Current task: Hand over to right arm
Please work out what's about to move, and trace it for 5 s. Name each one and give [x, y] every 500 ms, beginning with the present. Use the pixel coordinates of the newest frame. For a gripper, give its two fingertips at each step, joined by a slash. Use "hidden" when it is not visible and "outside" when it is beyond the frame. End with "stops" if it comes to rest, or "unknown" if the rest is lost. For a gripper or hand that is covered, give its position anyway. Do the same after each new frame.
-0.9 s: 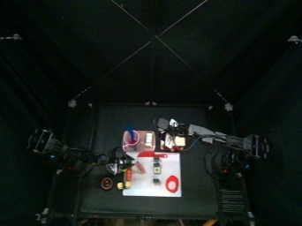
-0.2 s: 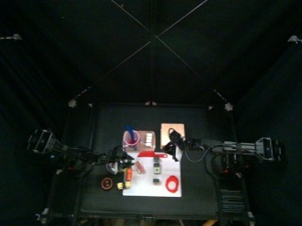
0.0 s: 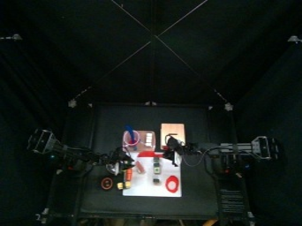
left gripper: [135, 166]/[135, 161] [133, 170]/[133, 162] [132, 172]/[131, 165] [128, 172]/[128, 166] [123, 173]/[124, 168] [118, 174]/[121, 170] [118, 174]/[120, 170] [118, 174]/[120, 170] [118, 174]/[120, 170] [118, 174]/[119, 170] [126, 168]/[127, 164]

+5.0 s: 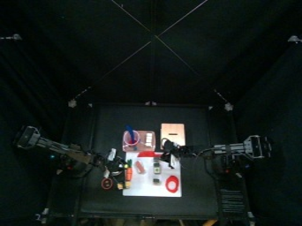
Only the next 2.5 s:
small yellow-green ball: [126, 166] [134, 165] [147, 165] [155, 164] [158, 164] [159, 164]
left gripper: [126, 168]/[127, 164] [135, 168]/[136, 164] [149, 167]/[149, 163] [156, 167]/[157, 162] [159, 166]/[159, 161] [161, 166]/[161, 161]
right gripper: [159, 159]/[160, 157] [160, 161]/[160, 158] [161, 166]/[160, 161] [160, 169]/[159, 161] [158, 170]/[157, 159] [157, 170]/[157, 159]

